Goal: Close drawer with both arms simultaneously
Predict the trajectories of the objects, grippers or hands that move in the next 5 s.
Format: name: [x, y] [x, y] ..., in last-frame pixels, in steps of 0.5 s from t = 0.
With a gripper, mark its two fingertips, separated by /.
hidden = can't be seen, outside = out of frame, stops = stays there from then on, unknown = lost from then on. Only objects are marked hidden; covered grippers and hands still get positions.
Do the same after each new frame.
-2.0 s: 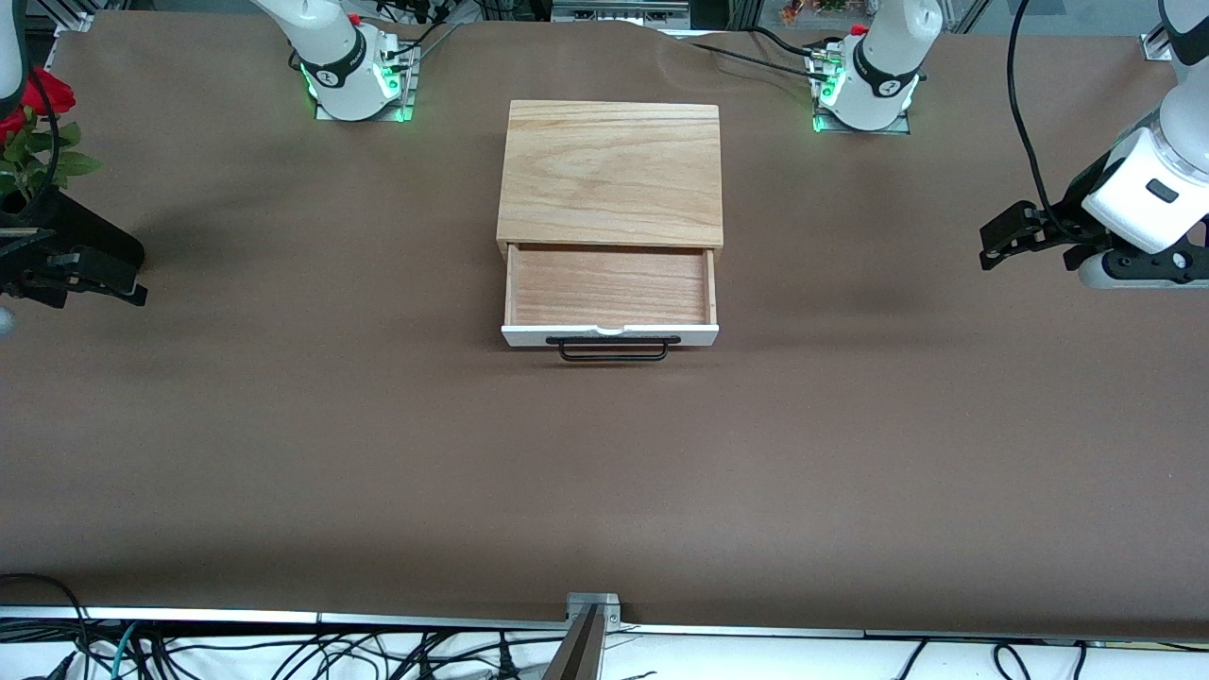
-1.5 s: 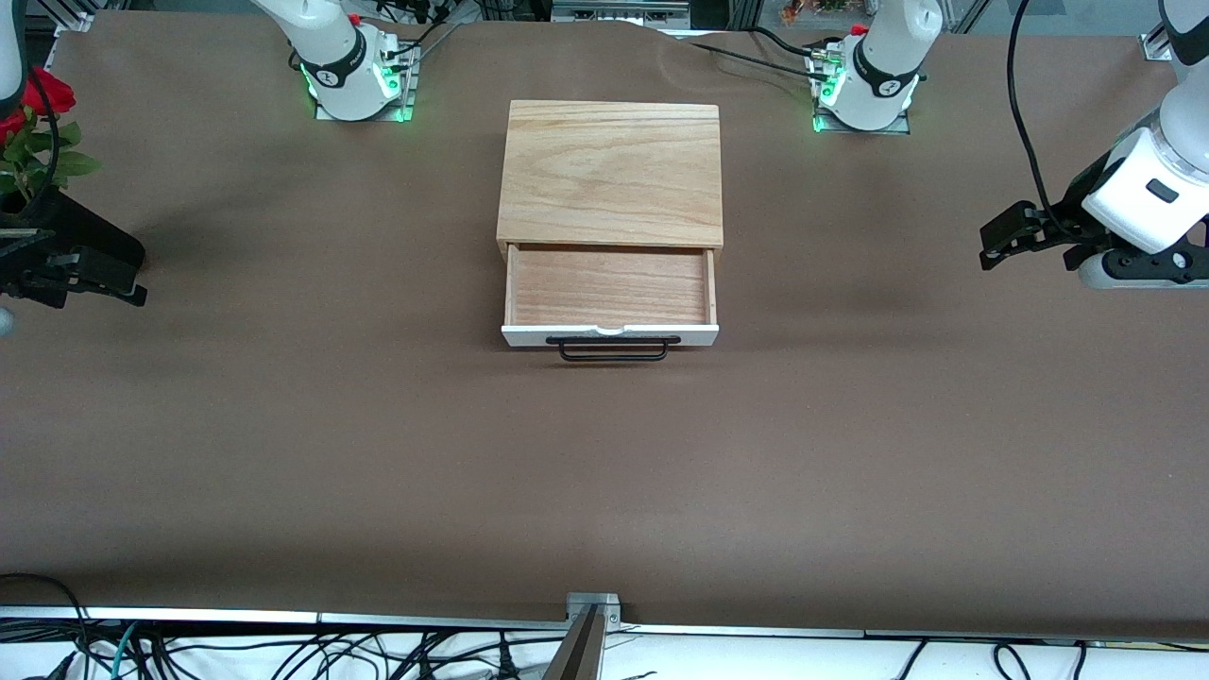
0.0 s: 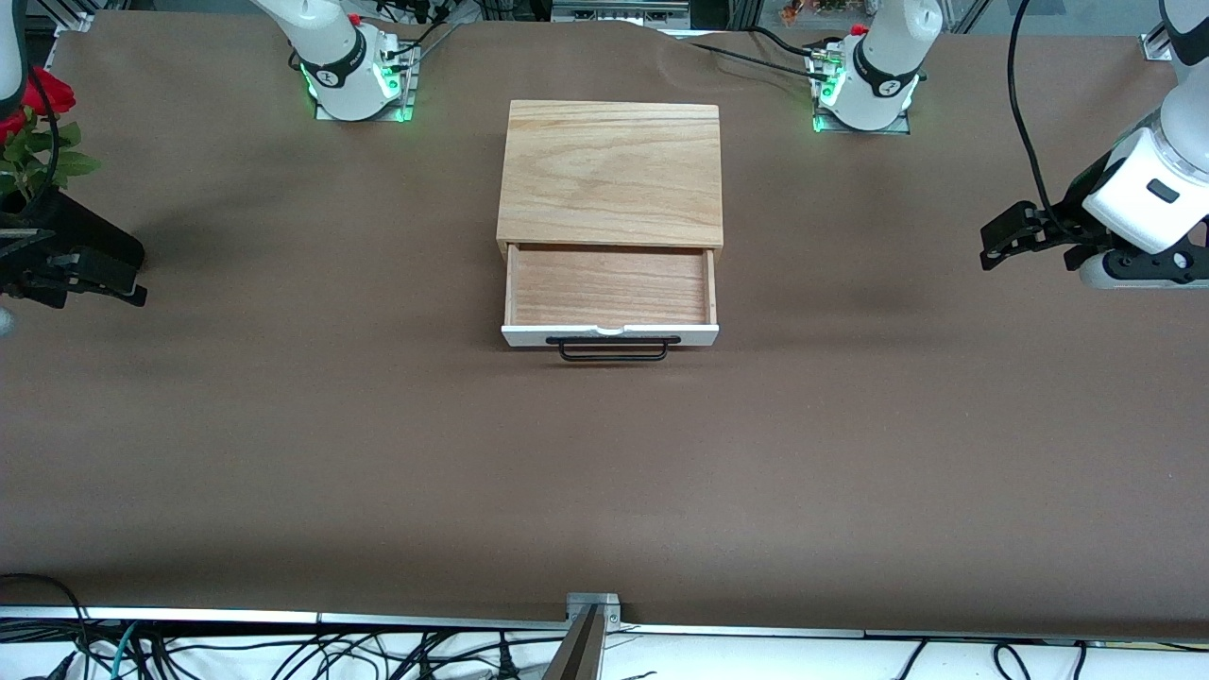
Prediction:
wooden drawer with white front: [610, 270] [610, 270] [610, 270] [610, 270] [610, 270] [610, 270] [610, 270] [610, 270] [610, 270] [610, 258] [610, 238]
robot's left gripper: [984, 262]/[1062, 262] [984, 262]/[1062, 262] [984, 262]/[1062, 262] [984, 262]/[1062, 261] [917, 268]/[988, 273] [806, 318]/[863, 326] [719, 362]/[767, 367] [672, 358]/[719, 362] [650, 341]/[697, 348] [650, 325]/[696, 332] [661, 307]/[707, 316]
robot's right gripper: [67, 302]/[140, 300] [67, 302]/[140, 300] [67, 302]/[140, 300] [122, 321]/[192, 315] [324, 378]/[382, 362] [418, 403]/[472, 389] [482, 398]/[534, 389] [514, 370]/[564, 359] [515, 352]/[564, 342] [522, 336]/[570, 327] [523, 318]/[571, 308]

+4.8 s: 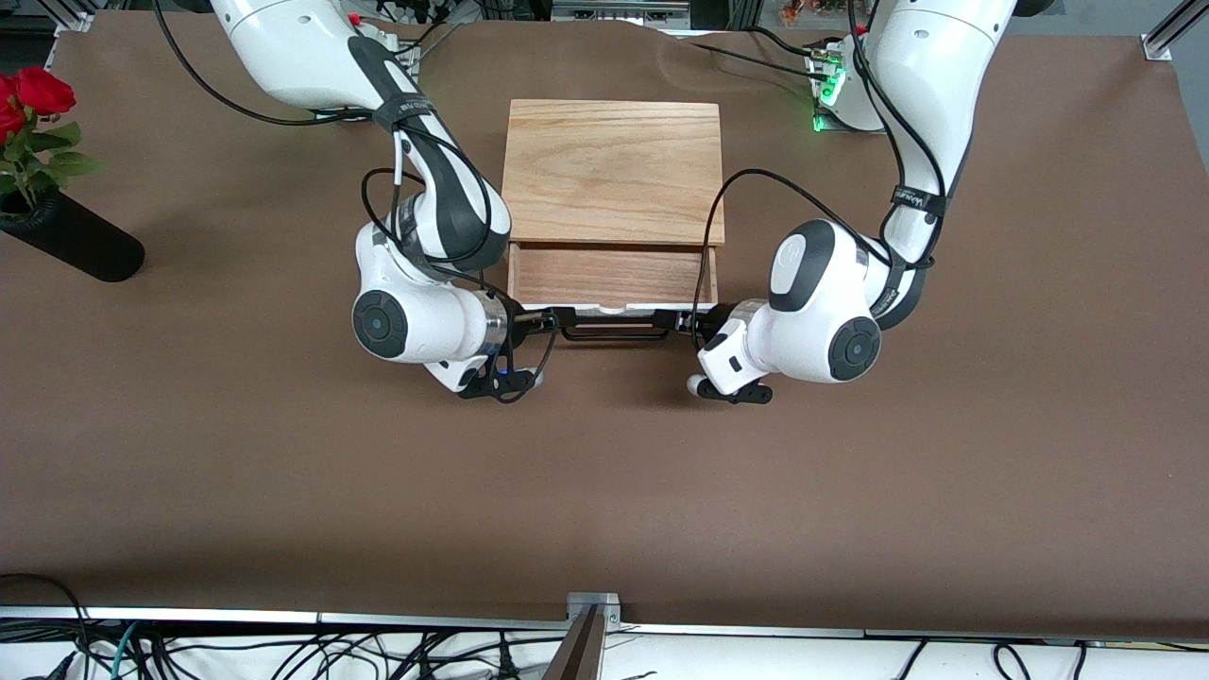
wooden drawer with white front: [610, 251] [610, 221] [610, 205] [610, 197] stops
robot's left gripper: [655, 318]/[701, 325] [673, 289]/[720, 300] [683, 270]/[731, 281] [693, 253]/[739, 266] [714, 265]/[761, 276] [826, 277]/[881, 292] [919, 241]/[992, 256] [959, 228]/[1035, 240] [989, 220]/[1069, 229] [1042, 218]/[1125, 222] [1048, 250]/[1133, 254]
robot's right gripper: [524, 329]/[571, 320] [523, 299]/[570, 288] [519, 277]/[566, 266] [521, 261]/[568, 250] [521, 267]/[568, 257] [452, 335]/[502, 329] [350, 381]/[406, 381] [230, 395]/[289, 405] [73, 338]/[143, 355] [66, 297]/[144, 311] [66, 285]/[145, 290]

